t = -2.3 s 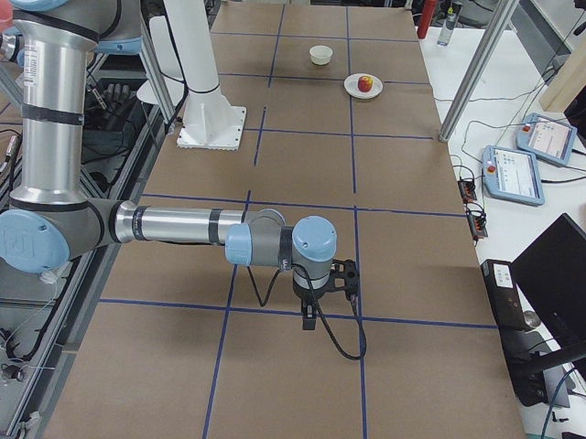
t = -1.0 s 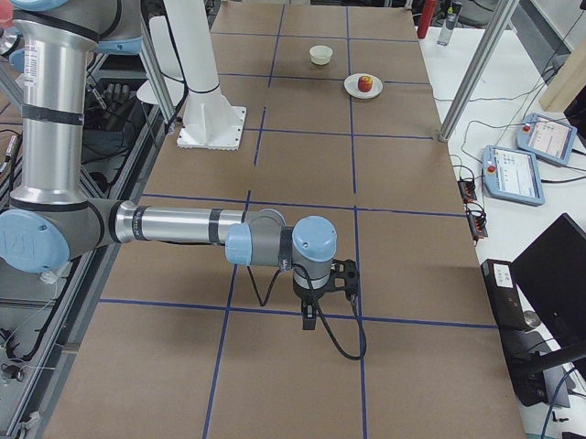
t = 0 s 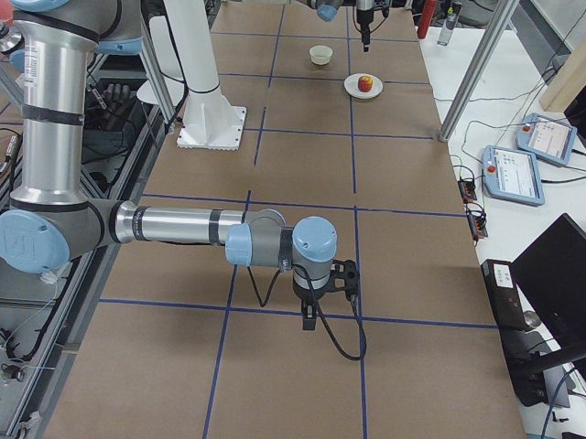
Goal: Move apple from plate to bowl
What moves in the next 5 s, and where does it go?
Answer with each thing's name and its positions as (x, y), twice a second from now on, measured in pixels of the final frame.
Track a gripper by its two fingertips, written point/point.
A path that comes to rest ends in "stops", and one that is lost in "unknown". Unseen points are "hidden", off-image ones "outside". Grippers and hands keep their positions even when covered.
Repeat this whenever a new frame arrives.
red and yellow apple: (365, 83) (365, 83) (365, 83) (365, 83) (365, 83) (366, 78) (363, 62) (350, 54) (337, 46) (327, 40) (325, 44)
right gripper: (366, 51)/(365, 44) (367, 63)/(366, 55) (367, 74)/(366, 66) (367, 86)/(366, 77) (366, 88)/(365, 80) (366, 83)/(365, 76) (363, 68)/(362, 60) (350, 60)/(349, 53) (336, 52)/(336, 45) (325, 46)/(325, 39) (324, 50)/(323, 43)

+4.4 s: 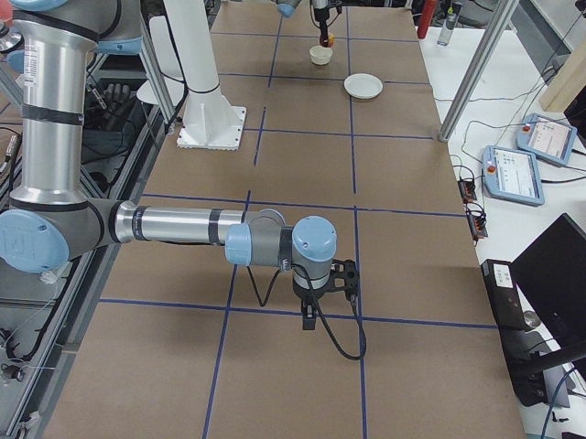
red and yellow apple: (327, 39) (326, 43) (324, 47) (323, 51) stops

